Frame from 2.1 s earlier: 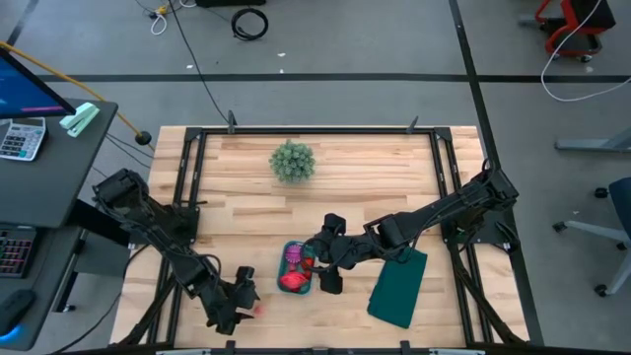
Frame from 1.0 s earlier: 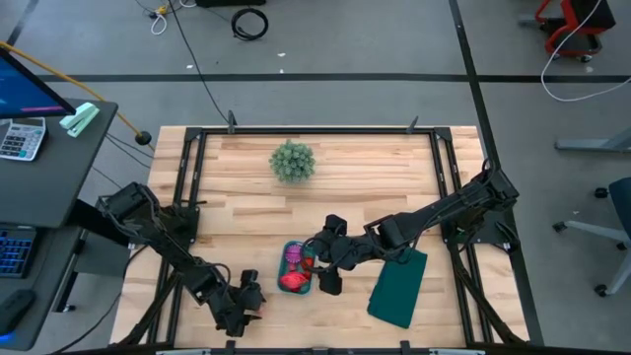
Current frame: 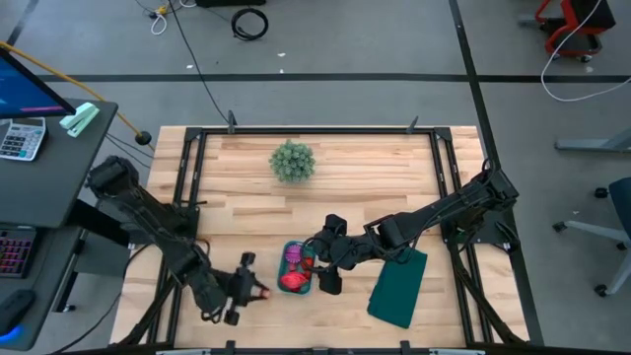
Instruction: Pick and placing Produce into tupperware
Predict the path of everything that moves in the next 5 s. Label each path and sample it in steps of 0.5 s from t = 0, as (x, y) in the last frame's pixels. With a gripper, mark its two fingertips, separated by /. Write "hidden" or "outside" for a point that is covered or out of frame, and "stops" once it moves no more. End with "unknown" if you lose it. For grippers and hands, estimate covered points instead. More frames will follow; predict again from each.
small pink toy fruit: (264, 293) (293, 273) (295, 271) stops
robot's left gripper: (269, 292)/(267, 299) (297, 270)/(295, 277) (300, 256)/(297, 271) (270, 225)/(268, 239) (240, 208)/(238, 221) (216, 202)/(213, 214) (233, 221)/(228, 231) (219, 209)/(214, 220) (239, 225)/(235, 234) (245, 208)/(243, 217) (249, 204)/(249, 212)
robot's right gripper: (305, 270)/(308, 247) (305, 270)/(308, 247) (305, 270)/(308, 247) (338, 270)/(335, 245) (336, 250)/(341, 225) (367, 242)/(363, 221) (392, 232)/(384, 213) (401, 231)/(393, 210) stops

